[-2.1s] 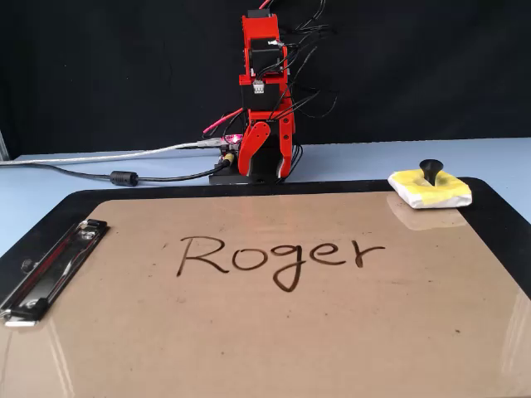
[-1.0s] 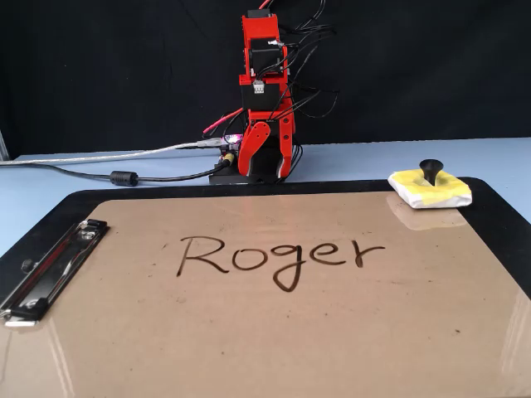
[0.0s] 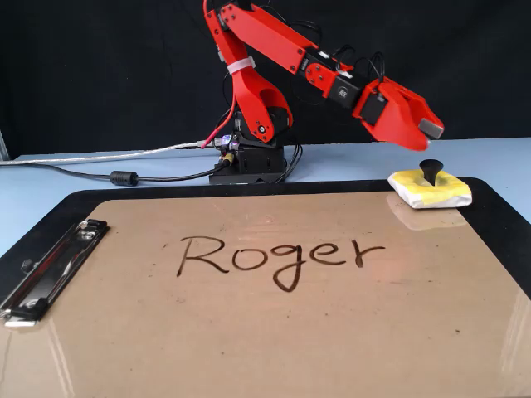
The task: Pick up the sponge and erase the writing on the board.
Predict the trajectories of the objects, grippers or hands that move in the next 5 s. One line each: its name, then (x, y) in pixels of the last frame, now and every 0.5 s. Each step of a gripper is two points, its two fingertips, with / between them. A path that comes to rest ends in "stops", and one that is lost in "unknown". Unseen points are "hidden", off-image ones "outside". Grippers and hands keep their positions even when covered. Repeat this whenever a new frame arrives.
yellow and white sponge with black knob: (430, 187) (429, 188) (429, 188) (391, 184) (237, 176) (190, 215) (192, 225) (194, 235) (189, 228) (180, 233) (214, 217)
red robot gripper: (425, 148)/(440, 136) (429, 164)/(441, 151) (432, 179)/(442, 167) (394, 182)/(405, 173) (222, 169)/(247, 175) (172, 212)/(196, 220) (172, 222)/(193, 229) (172, 233)/(190, 238) (165, 224)/(179, 229) (150, 228)/(164, 234) (193, 216)/(206, 219)

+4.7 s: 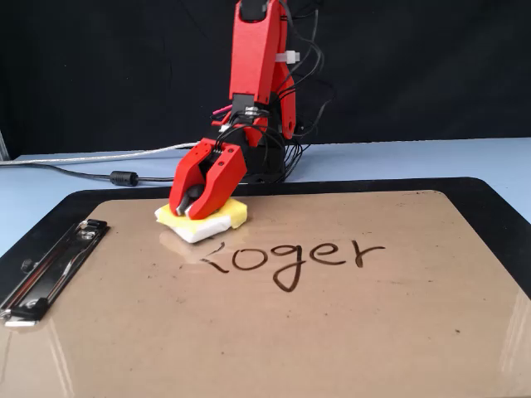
yellow and white sponge with black knob: (201, 216) (223, 217) (219, 229) (194, 257) (198, 271) (215, 256) (249, 217) (254, 241) (269, 223) (288, 241) (294, 255)
red robot gripper: (177, 214)/(189, 218) (203, 218)/(218, 220) (200, 229)/(216, 230) (170, 253)/(187, 257) (173, 273)/(192, 276) (194, 261)/(214, 264) (235, 223)/(253, 223) (240, 249)/(259, 248) (258, 231)/(276, 230) (279, 249)/(298, 248) (285, 266)/(306, 264)

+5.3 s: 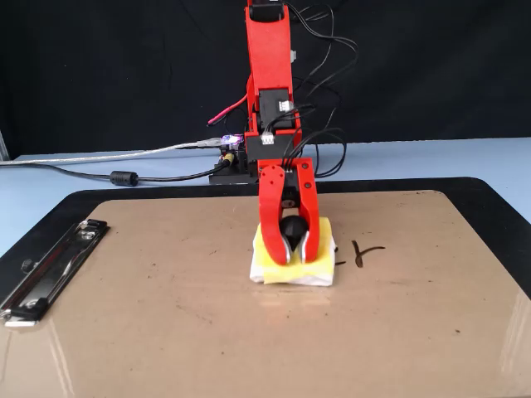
yellow and white sponge with black knob: (293, 251) (307, 215) (313, 213) (327, 210) (347, 216) (369, 229) (389, 222) (419, 193) (417, 198) stops
red robot gripper: (285, 264)/(305, 262) (303, 224)/(323, 220) (311, 220)/(328, 218) (328, 218)/(344, 214) (351, 222)/(368, 218) (375, 235)/(394, 229) (400, 229)/(418, 221) (439, 199)/(452, 190) (419, 173)/(441, 160) (339, 148)/(374, 140) (252, 177)/(290, 176)

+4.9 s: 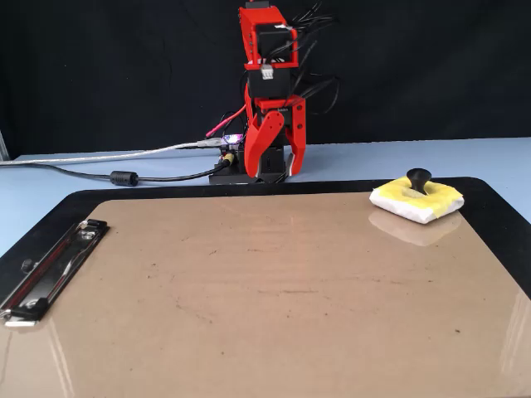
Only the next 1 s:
red robot gripper: (253, 177)/(292, 175) (246, 177)/(283, 180) (245, 177)/(281, 180)

